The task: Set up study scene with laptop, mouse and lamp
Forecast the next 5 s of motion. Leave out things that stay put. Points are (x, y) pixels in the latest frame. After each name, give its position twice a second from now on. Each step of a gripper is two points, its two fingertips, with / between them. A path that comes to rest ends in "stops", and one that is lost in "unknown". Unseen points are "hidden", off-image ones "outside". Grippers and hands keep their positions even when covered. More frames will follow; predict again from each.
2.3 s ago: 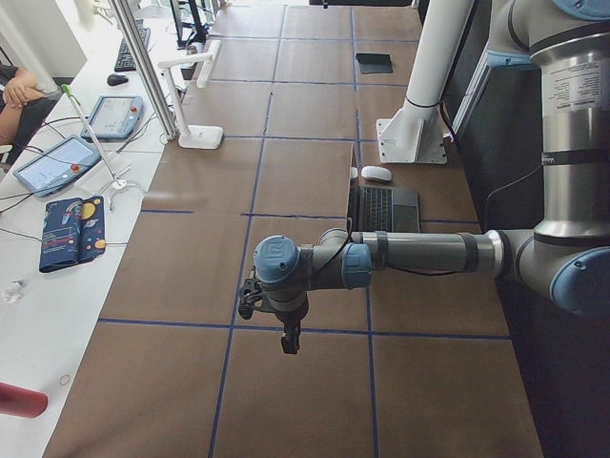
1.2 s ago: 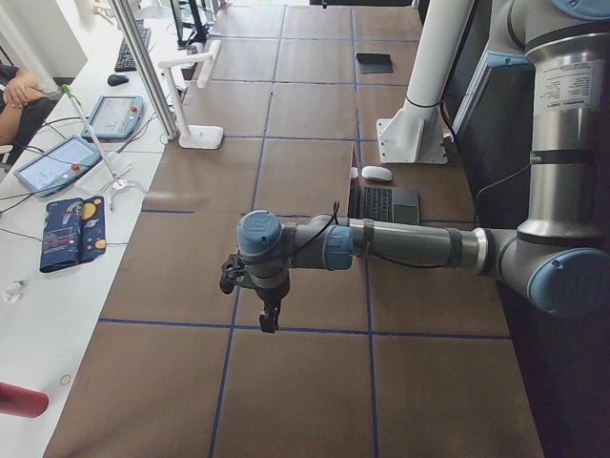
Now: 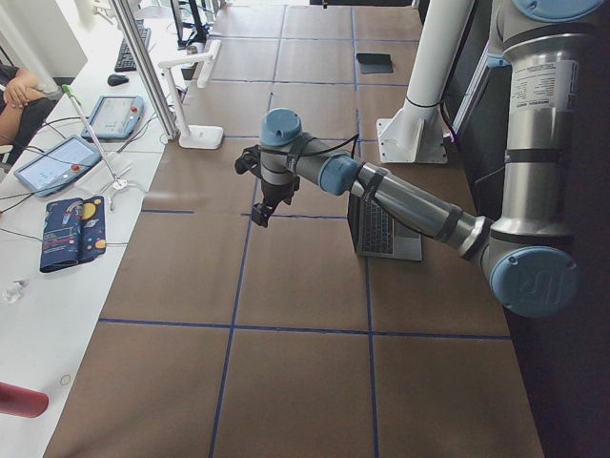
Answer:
grey laptop: (383, 219) (383, 219) (383, 219) (383, 219) (383, 219) (382, 219) (372, 217) (359, 216) (334, 206) (310, 187) (290, 168)
robot's left gripper: (265, 223)/(287, 203) (293, 183)/(320, 172) (317, 173)/(346, 169) (328, 176)/(356, 172) (333, 186)/(358, 181) (338, 188)/(355, 185) (343, 183)/(345, 182) (327, 178)/(329, 178) (305, 170)/(307, 170) (280, 149)/(281, 149) (259, 125)/(260, 125)

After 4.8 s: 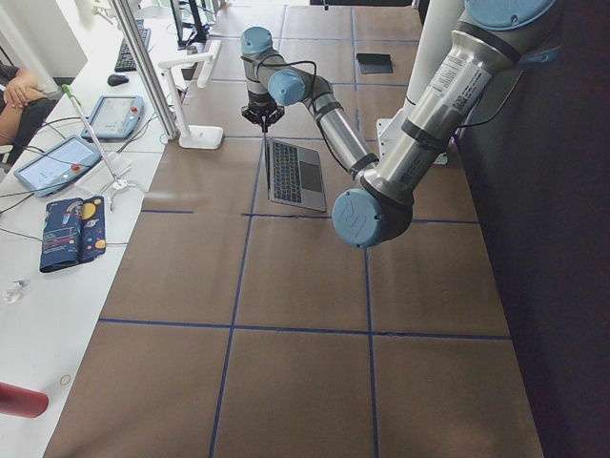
grey laptop: (295, 172) (281, 161) (268, 150) (255, 139) (254, 140) stops
robot's left gripper: (265, 132)/(267, 132) (249, 115)/(251, 115) (233, 102)/(234, 102) (229, 103)/(232, 103) (228, 106)/(238, 108) (232, 117)/(246, 119) (235, 141)/(255, 144) (234, 179)/(262, 180) (234, 225)/(262, 215) (257, 274)/(277, 251) (272, 296)/(286, 267)

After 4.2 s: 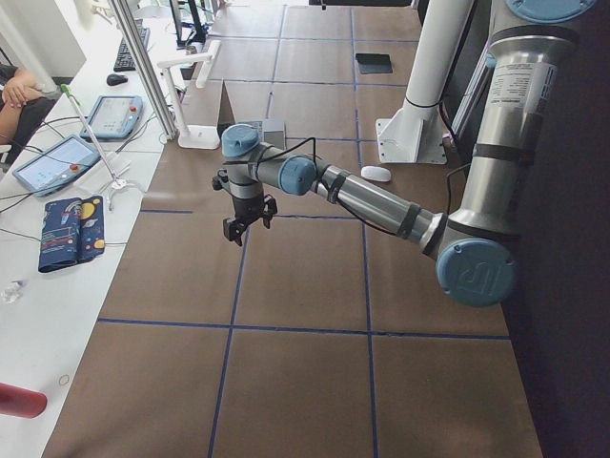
black mouse pad: (375, 63) (375, 63) (375, 63) (375, 63) (375, 63) (375, 63) (375, 63) (375, 63) (376, 63) (371, 63) (350, 66)
robot's left gripper: (241, 243)/(267, 228) (262, 286)/(281, 261) (278, 297)/(289, 267) (282, 298)/(292, 267) (283, 297)/(292, 266) (284, 297)/(294, 266) (285, 297)/(294, 265) (285, 296)/(295, 265) (287, 294)/(297, 263) stops
robot's right gripper: (325, 11)/(322, 3) (323, 12)/(320, 5) (323, 17)/(322, 11) (336, 29)/(335, 25) (351, 34)/(349, 30) (358, 39)/(356, 34) (363, 53)/(362, 46) (368, 58)/(367, 53) (368, 58)/(368, 57) (365, 55)/(365, 55) (345, 56)/(345, 56)

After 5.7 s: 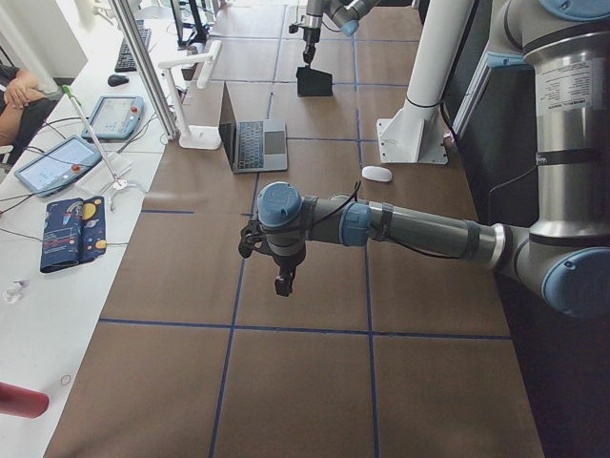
black mouse pad: (315, 82) (290, 94) (265, 105) stops
robot's left gripper: (288, 290)/(298, 259) (288, 289)/(297, 258) (288, 289)/(297, 258) (283, 281)/(293, 251) (271, 255)/(283, 227) (274, 229)/(291, 204) (282, 202)/(296, 180) (310, 178)/(320, 158) (342, 174)/(348, 156) (370, 176)/(375, 160) (379, 175)/(384, 160)
robot's right gripper: (309, 72)/(309, 72) (278, 88)/(278, 88) (261, 95)/(261, 95) (260, 93)/(265, 88) (270, 69)/(273, 62) (289, 44)/(287, 38) (308, 26)/(303, 19) (320, 16)/(315, 9) stops

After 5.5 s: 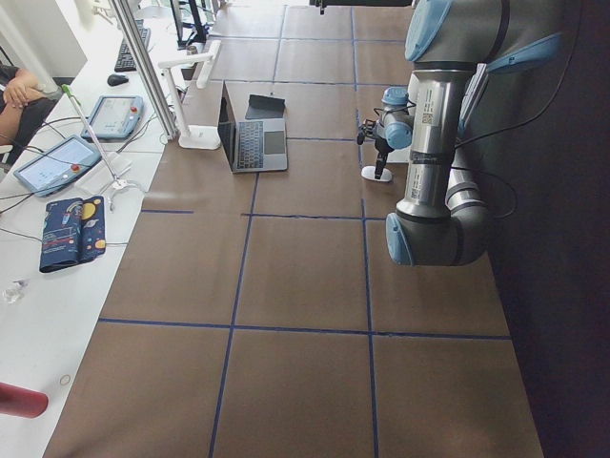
white computer mouse: (376, 174) (376, 174) (376, 171) (375, 168) (359, 151) (340, 135) (315, 121) (291, 108) (277, 103) stops
robot's left gripper: (377, 178)/(382, 163) (376, 181)/(380, 166) (377, 180)/(380, 168) (375, 175)/(378, 164) (362, 162)/(365, 151) (343, 142)/(346, 132) (320, 128)/(323, 118) (294, 116)/(296, 107) (280, 111)/(281, 102) (278, 107)/(277, 97) (282, 101)/(280, 86)

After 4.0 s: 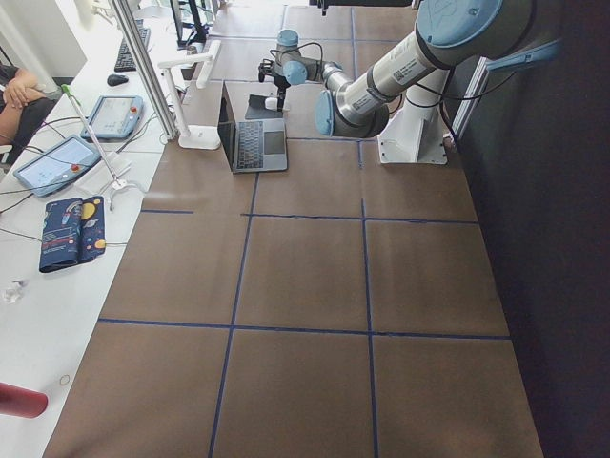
robot's left gripper: (280, 111)/(281, 102) (278, 107)/(277, 97) (282, 101)/(280, 86) (286, 96)/(285, 82) (291, 96)/(291, 82) (301, 111)/(304, 96) (305, 132)/(313, 116) (296, 162)/(311, 147) (281, 207)/(300, 189) (271, 272)/(291, 248) (278, 342)/(294, 309)

